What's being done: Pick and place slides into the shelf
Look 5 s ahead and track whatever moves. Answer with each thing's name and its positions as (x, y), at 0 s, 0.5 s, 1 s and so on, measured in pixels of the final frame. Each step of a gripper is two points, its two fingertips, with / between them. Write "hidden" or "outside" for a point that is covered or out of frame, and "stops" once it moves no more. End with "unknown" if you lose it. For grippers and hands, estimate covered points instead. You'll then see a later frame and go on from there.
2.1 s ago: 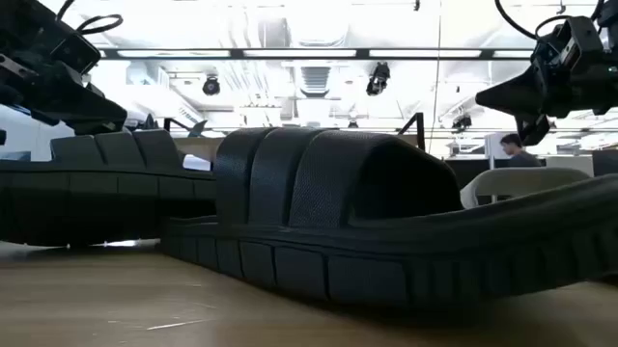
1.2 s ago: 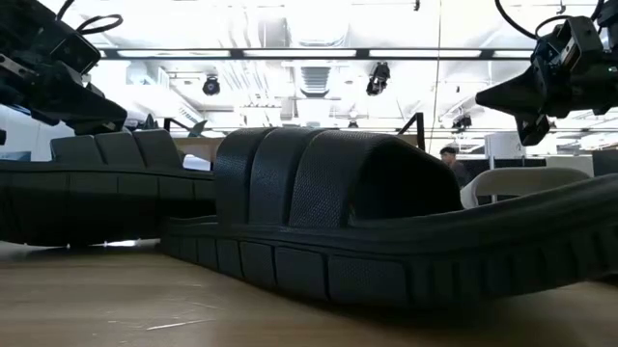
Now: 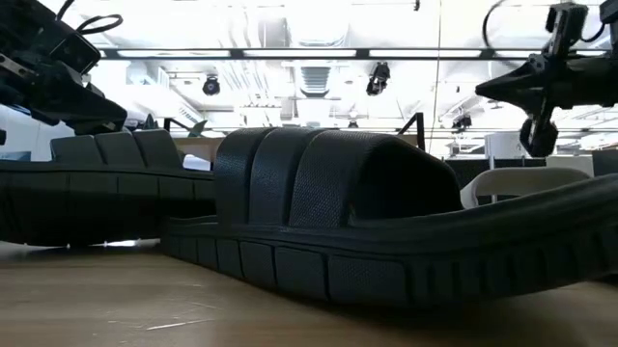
white slide sandal: (546, 210) (546, 210) (546, 210) (546, 210) (546, 210) (546, 210) (546, 210) (546, 210) (546, 210) (516, 146) (360, 28)
robot's left gripper: (117, 122)/(117, 122) (117, 122)/(117, 122) (118, 122)/(118, 122) (139, 32)/(139, 32) outside outside (146, 33)/(145, 33) (148, 46)/(148, 46) stops
robot's right gripper: (475, 94)/(475, 94) (482, 36)/(482, 36) outside (416, 2)/(416, 2) (459, 24)/(459, 24) outside (556, 75)/(537, 69) (536, 159)/(509, 138) (493, 214)/(481, 189) (467, 168)/(467, 168) (342, 13)/(342, 13)

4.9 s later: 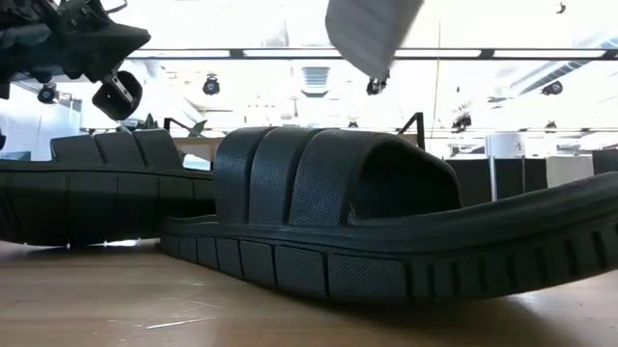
white slide sandal: (377, 17) (295, 70) (287, 118) (278, 119) stops
robot's left gripper: (150, 47)/(150, 47) (150, 46)/(150, 46) (150, 47)/(150, 47) (150, 47)/(150, 47) (150, 47)/(150, 47) (150, 47)/(150, 47) (152, 27)/(152, 27) (154, 31)/(154, 31) (154, 31)/(154, 31) (155, 36)/(155, 36) (165, 57)/(165, 57)
robot's right gripper: (365, 2)/(365, 2) (294, 77)/(294, 77) (291, 111)/(291, 110) (288, 124)/(291, 120) (298, 126)/(302, 118) (307, 80)/(314, 75) (378, 16)/(389, 22) (556, 58)/(568, 61) outside outside outside

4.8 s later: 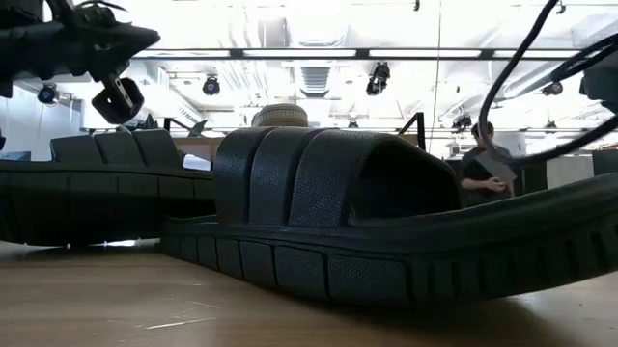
white slide sandal: hidden hidden (565, 152) (470, 29) (381, 75) (351, 118) (331, 119) (329, 120) stops
robot's left gripper: (161, 49)/(161, 49) (169, 64)/(169, 64) (171, 65)/(171, 65) (173, 58)/(173, 58) (174, 53)/(174, 53) (177, 24)/(177, 24) (188, 33)/(188, 33) (198, 24)/(198, 24) (238, 19)/(238, 19) (262, 81)/(262, 81) (263, 111)/(263, 111)
robot's right gripper: outside outside (589, 188)/(588, 188) (442, 36)/(443, 36) (375, 85)/(375, 85) (340, 121)/(340, 121) (322, 132)/(324, 129) (328, 119)/(334, 113) (359, 73)/(366, 73) (430, 74)/(435, 73) (449, 83)/(452, 83)

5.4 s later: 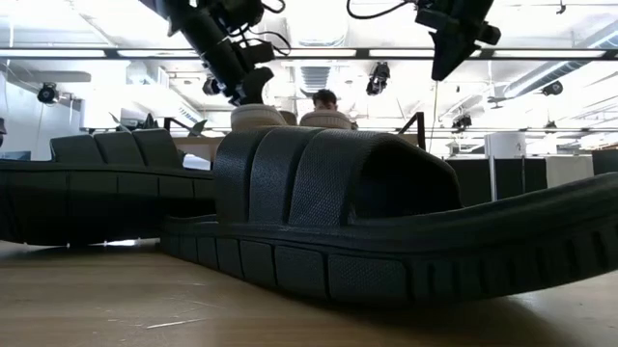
robot's left gripper: (266, 118)/(266, 118) (269, 113)/(269, 113) (268, 87)/(268, 87) (259, 112)/(259, 112) (266, 107)/(266, 107) (270, 105)/(270, 105) (256, 62)/(256, 62) (177, 83)/(177, 83) (65, 40)/(65, 40) outside outside
robot's right gripper: (435, 81)/(438, 81) (434, 81)/(438, 81) (375, 101)/(375, 101) (324, 114)/(324, 114) (329, 122)/(329, 122) (332, 120)/(332, 120) (338, 61)/(338, 61) (357, 23)/(364, 35) (260, 34)/(279, 63) (259, 64)/(281, 89) (267, 78)/(288, 98)

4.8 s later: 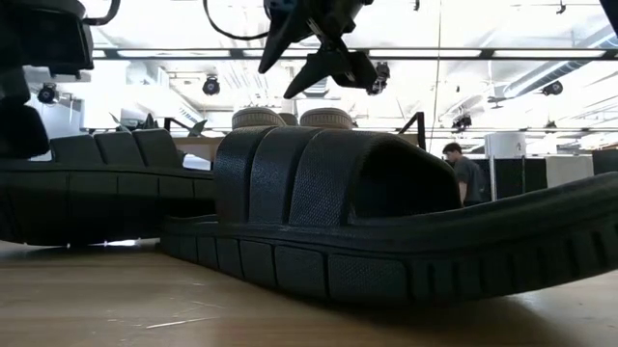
black slide sandal: (386, 222) (386, 221) (381, 220) (381, 220) (381, 220) (387, 226) (396, 236) (406, 246) (406, 239) (406, 233) (406, 227)
black slide sandal: (97, 193) (114, 195) (173, 187) (180, 187) (188, 187) (217, 181) (261, 170) (304, 159) (304, 164) (304, 169) (304, 173)
robot's left gripper: outside outside (62, 207)/(62, 207) (63, 171)/(63, 171) (38, 226)/(38, 226) (158, 216)/(158, 216) (210, 212)/(210, 212) (251, 171)/(251, 171) (184, 183)/(184, 183) (134, 142)/(134, 142) (199, 173)/(199, 173)
robot's right gripper: (265, 75)/(286, 96) (271, 81)/(290, 101) (279, 90)/(299, 107) (317, 112)/(335, 123) (324, 118)/(339, 126) (325, 119)/(339, 125) (329, 121)/(342, 126) (348, 126)/(360, 130) (362, 116)/(373, 124) (394, 65)/(395, 90) (390, 106)/(399, 123)

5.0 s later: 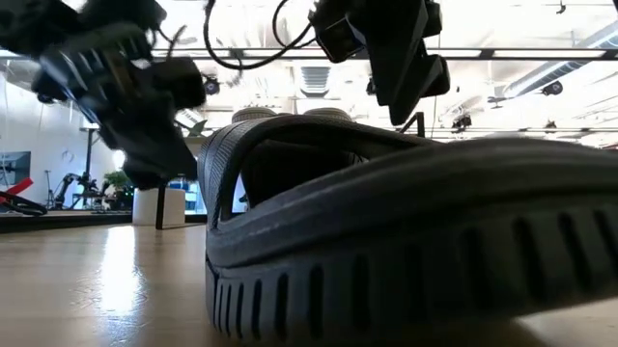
black slide sandal: (406, 227) (430, 168) (430, 184) (401, 248) (401, 242) (401, 241) (258, 237) (150, 225) (101, 217) stops
black slide sandal: (304, 173) hidden hidden (320, 191) (323, 193) (323, 193) (308, 191) (278, 190) (261, 190) (260, 189) (280, 193)
robot's left gripper: (199, 173)/(199, 173) (263, 169)/(263, 169) (306, 157)/(306, 157) (303, 146)/(303, 146) (221, 133)/(221, 133) (155, 128)/(155, 128) outside outside outside outside outside
robot's right gripper: (390, 106)/(399, 123) (378, 135)/(394, 149) (392, 132)/(409, 145) (431, 129)/(447, 144) (481, 134)/(500, 152) (516, 219)/(528, 231) (481, 280)/(482, 281) (143, 115)/(144, 116) (220, 110)/(221, 111) (168, 119)/(169, 120) (210, 191)/(210, 191)

